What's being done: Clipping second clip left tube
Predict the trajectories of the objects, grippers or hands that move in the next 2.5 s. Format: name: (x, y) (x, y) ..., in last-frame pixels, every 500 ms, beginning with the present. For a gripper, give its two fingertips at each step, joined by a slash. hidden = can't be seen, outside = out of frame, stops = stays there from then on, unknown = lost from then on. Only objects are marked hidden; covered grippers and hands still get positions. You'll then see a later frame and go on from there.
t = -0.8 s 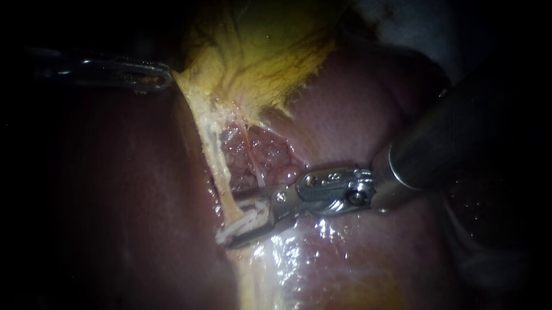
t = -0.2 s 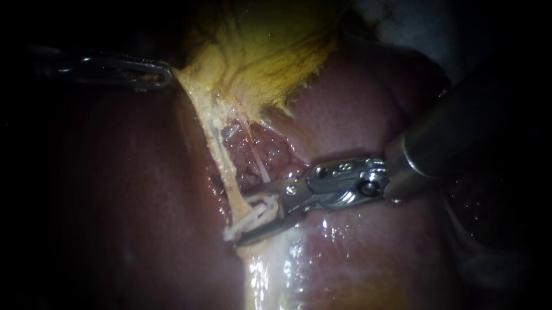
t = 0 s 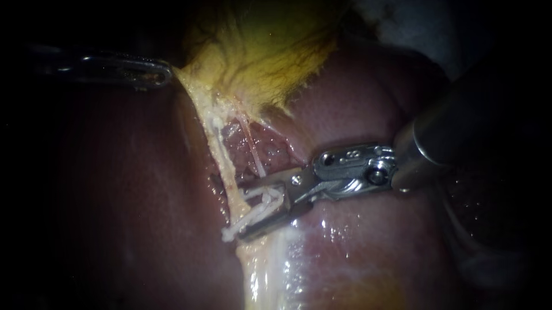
white surgical clip: (256, 211) (244, 204) (235, 211) (231, 215) (228, 224) (225, 226)
right gripper: (230, 204)/(237, 239) (223, 196)/(223, 230) (211, 209)/(218, 239) (204, 215)/(214, 245) (197, 225)/(201, 241) (191, 227)/(194, 239)

